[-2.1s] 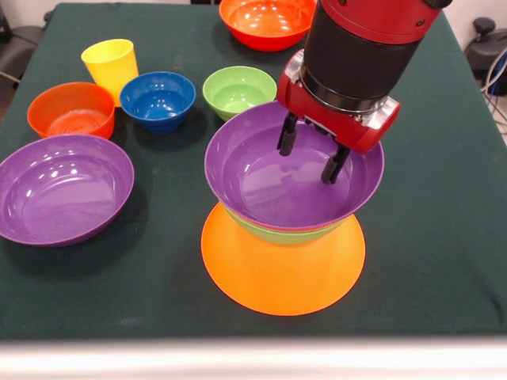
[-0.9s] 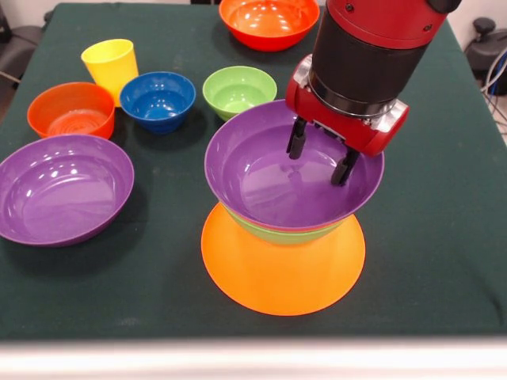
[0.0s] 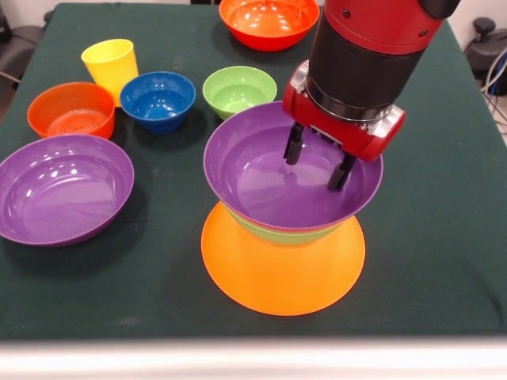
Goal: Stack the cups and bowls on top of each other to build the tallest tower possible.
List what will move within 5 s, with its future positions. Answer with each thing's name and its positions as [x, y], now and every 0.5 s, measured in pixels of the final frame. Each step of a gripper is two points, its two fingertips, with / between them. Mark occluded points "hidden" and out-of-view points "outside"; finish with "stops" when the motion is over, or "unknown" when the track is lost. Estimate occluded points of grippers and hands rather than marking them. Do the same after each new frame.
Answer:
red robot gripper: [290, 163]/[334, 189] [290, 165]/[334, 192] [290, 163]/[334, 190] [290, 154]/[337, 182] [280, 132]/[329, 161] [212, 101]/[258, 132] [145, 62]/[183, 95] [94, 70]/[130, 98] [64, 77]/[97, 100] [71, 75]/[100, 96] [86, 78]/[115, 96]

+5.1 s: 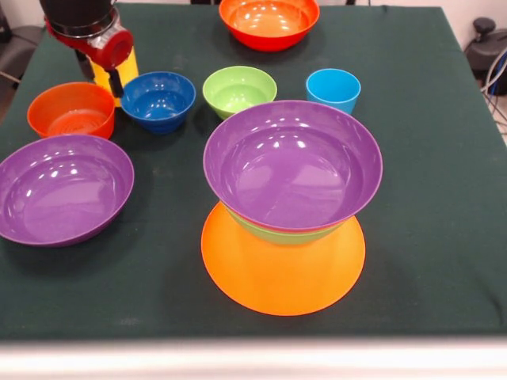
translucent orange bowl: [71, 114] [71, 114] [71, 114] [71, 114] [70, 115] [71, 115] [56, 113] [53, 111] [52, 96] [45, 82] [38, 84]
small dark blue bowl: [158, 102] [158, 102] [166, 100] stops
red robot gripper: [90, 78]/[118, 97] [90, 97]/[119, 113] [100, 107]/[130, 121] [101, 115]/[132, 129] [97, 122]/[130, 135] [99, 124]/[125, 134] [91, 123]/[105, 131] [86, 121]/[100, 129] [85, 110]/[99, 117] [79, 97]/[94, 103] [75, 101]/[92, 108]

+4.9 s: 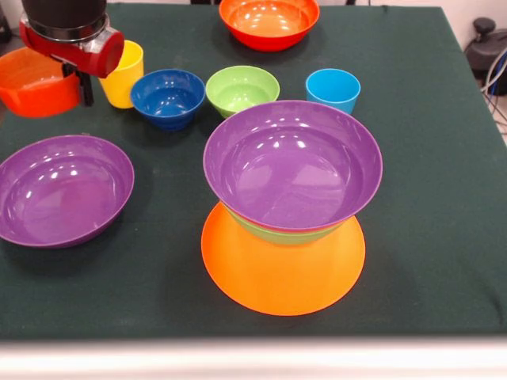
translucent orange bowl: [36, 82] [43, 93] [73, 102] [135, 105] [199, 116] [236, 118] [258, 129] [283, 128] [288, 120] [290, 132] [287, 143]
large purple bowl: [293, 167] [293, 167] [293, 167] [293, 167] [293, 167] [293, 167] [290, 165] [286, 160] [285, 160] [287, 155] [290, 156]
large green bowl: [290, 185] [290, 185] [290, 185] [290, 185] [290, 185] [290, 185] [287, 183] [283, 179] [283, 179] [285, 176] [288, 176]
red robot gripper: [72, 98]/[89, 105] [85, 112]/[103, 120] [120, 124]/[141, 133] [187, 128]/[208, 138] [248, 136]/[268, 147] [277, 136]/[298, 148] [294, 144]/[315, 154] [315, 143]/[335, 153] [321, 137]/[340, 148] [320, 146]/[341, 156] [318, 159]/[338, 171]

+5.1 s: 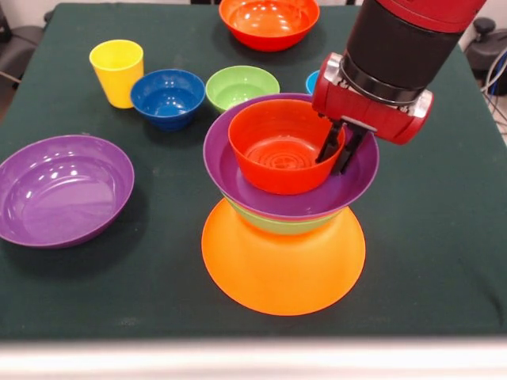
translucent orange bowl: [286, 146] [283, 151] [286, 153] [308, 157] [312, 158] [310, 158] [302, 155] [284, 149] [283, 148] [286, 148] [288, 148]
large purple bowl: [291, 157] [291, 157] [291, 157] [312, 160] [317, 161] [316, 161] [311, 160] [297, 157] stops
large green bowl: [288, 176] [288, 176] [288, 176] [308, 179] [312, 180] [311, 180] [306, 179] [294, 176] stops
red robot gripper: [317, 162]/[337, 174] [315, 170]/[333, 182] [318, 173]/[336, 184] [310, 172]/[360, 192] [318, 170]/[369, 190] [316, 167]/[367, 188] [302, 166]/[353, 187] [277, 163]/[328, 185] [276, 159]/[327, 182] [285, 158]/[336, 180] [298, 153]/[350, 175]

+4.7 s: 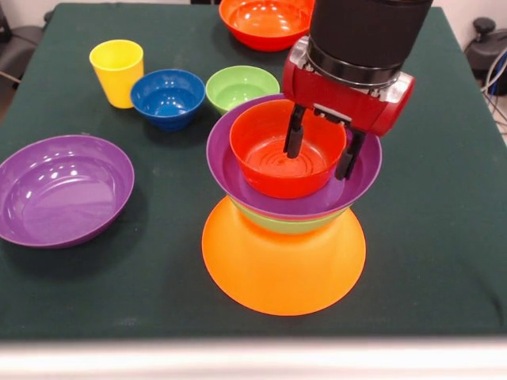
red robot gripper: [291, 157]/[341, 179] [303, 150]/[356, 172] [304, 138]/[359, 160] [277, 111]/[331, 134] [200, 67]/[249, 92] [126, 45]/[163, 70] [94, 47]/[123, 70] [98, 39]/[126, 61] [71, 21]/[94, 41] [82, 7]/[109, 25] [124, 5]/[156, 21]

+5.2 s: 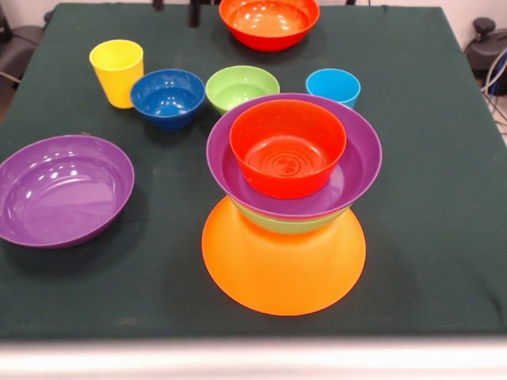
light blue cup: [332, 97] [332, 97] [332, 97] [332, 97] [331, 97] [318, 99] [307, 99] [287, 82] [296, 45] [298, 34] [292, 29]
red robot gripper: [158, 10]/[193, 28] [218, 31]/[257, 46] [266, 53]/[304, 67] [292, 77]/[328, 90] [285, 94]/[319, 102] [285, 95]/[298, 100] [274, 93]/[287, 98] [257, 75]/[269, 80] [265, 34]/[278, 40] [265, 22]/[279, 29] [259, 17]/[273, 24]

